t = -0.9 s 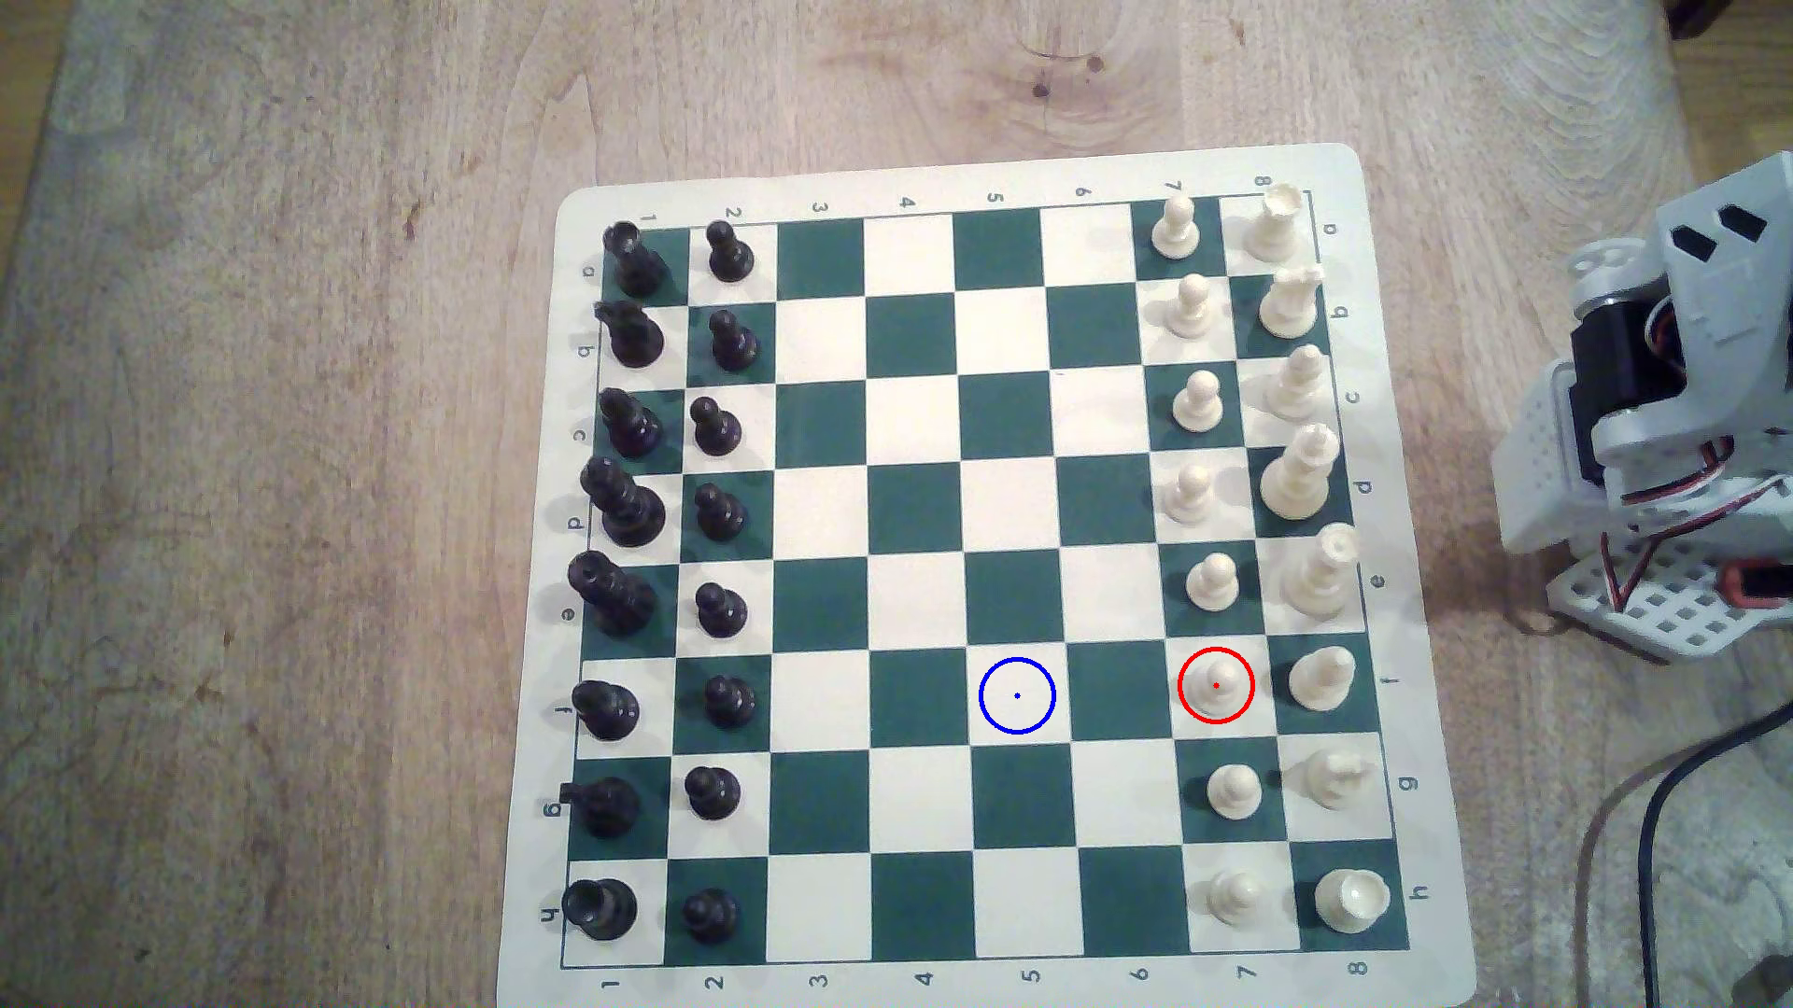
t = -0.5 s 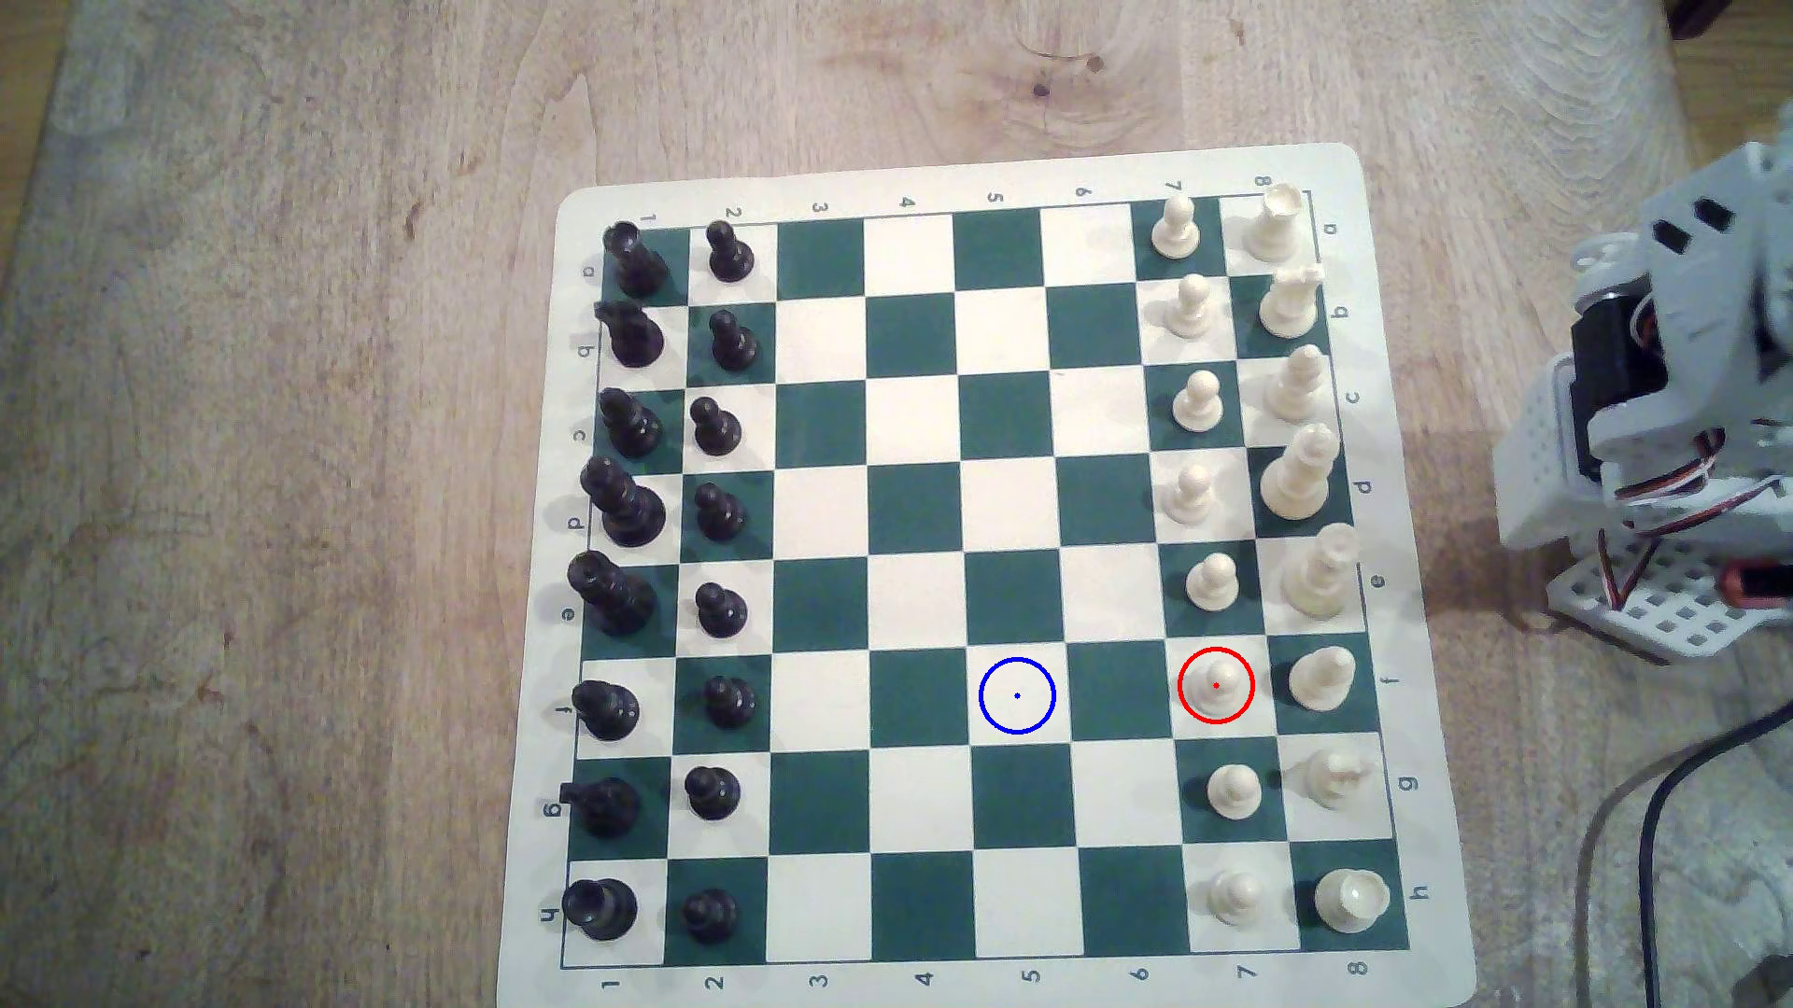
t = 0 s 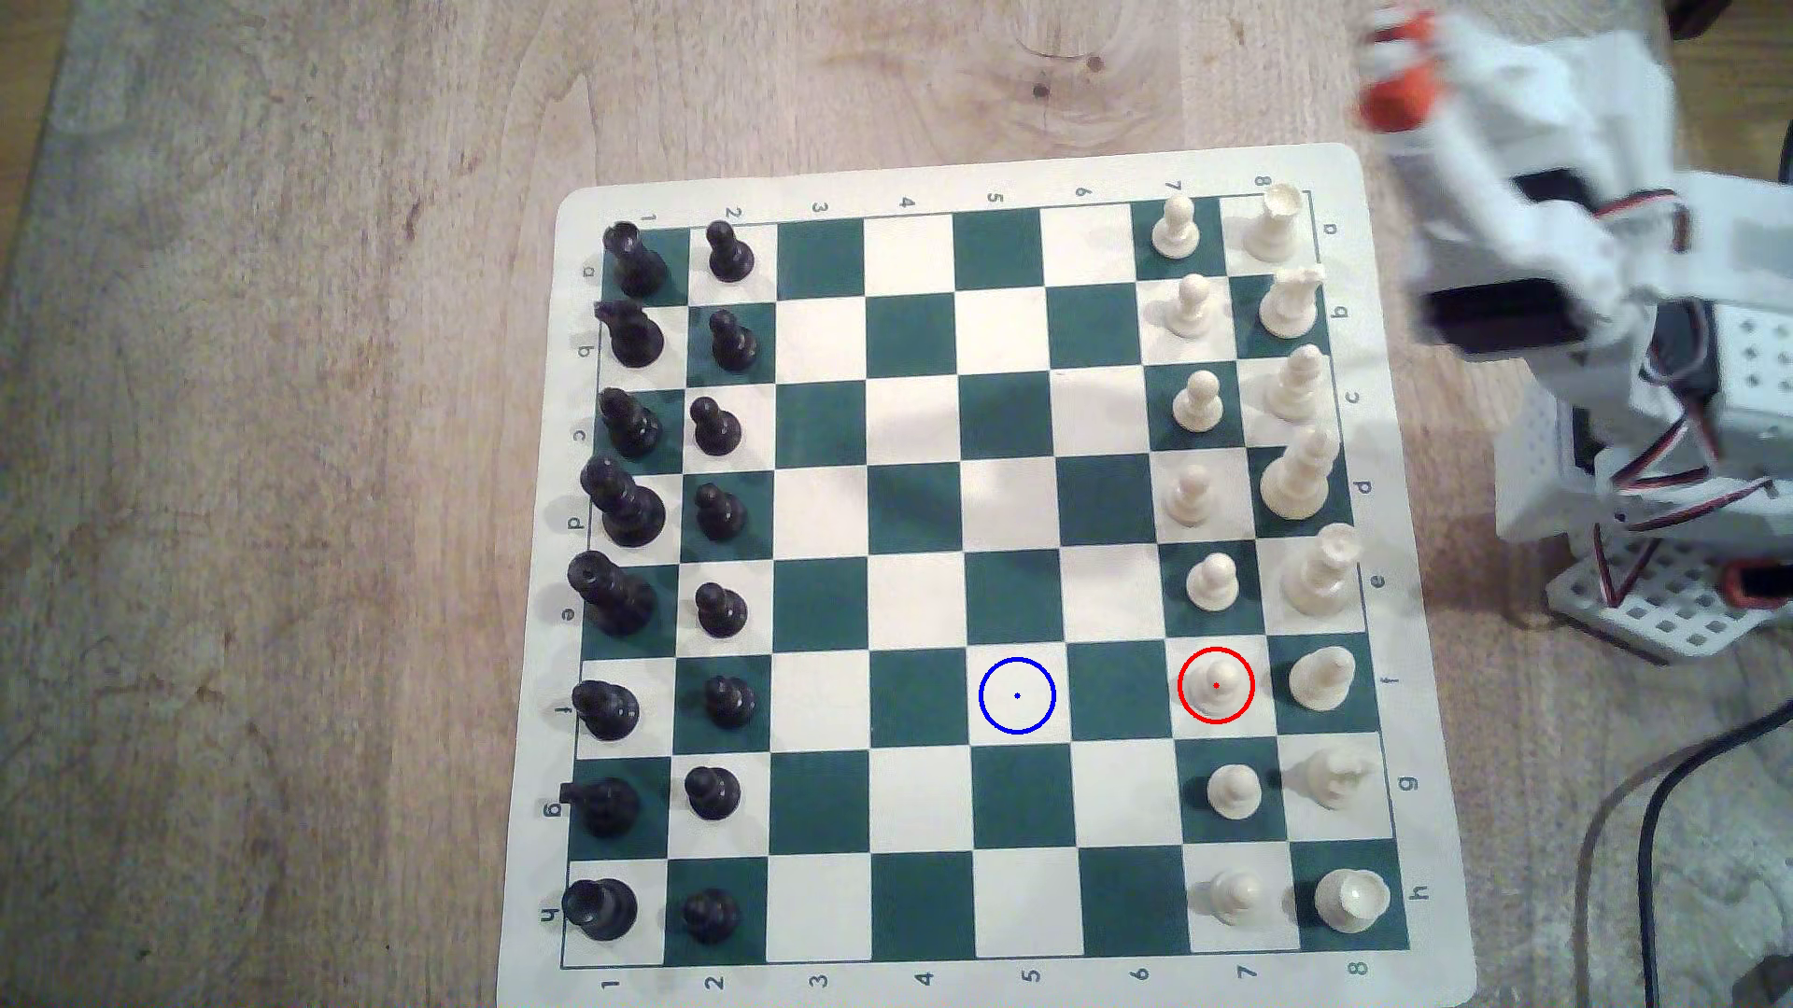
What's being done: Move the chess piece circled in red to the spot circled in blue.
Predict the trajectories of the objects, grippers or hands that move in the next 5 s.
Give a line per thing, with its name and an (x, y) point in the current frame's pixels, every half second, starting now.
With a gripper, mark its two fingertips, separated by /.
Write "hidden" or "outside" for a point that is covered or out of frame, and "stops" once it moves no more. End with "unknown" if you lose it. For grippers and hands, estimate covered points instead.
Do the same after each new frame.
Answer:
gripper: (1344, 26)/(1344, 27) (1150, 346)/(1150, 346) (1224, 593)/(1224, 593) (1231, 644)/(1236, 676) (1229, 660)/(1238, 710) (1227, 668)/(1238, 718) (1210, 679)/(1221, 725) (1206, 674)/(1210, 691) (1193, 669)/(1197, 686) (1091, 692)/(1094, 709) (1021, 685)/(1023, 701)

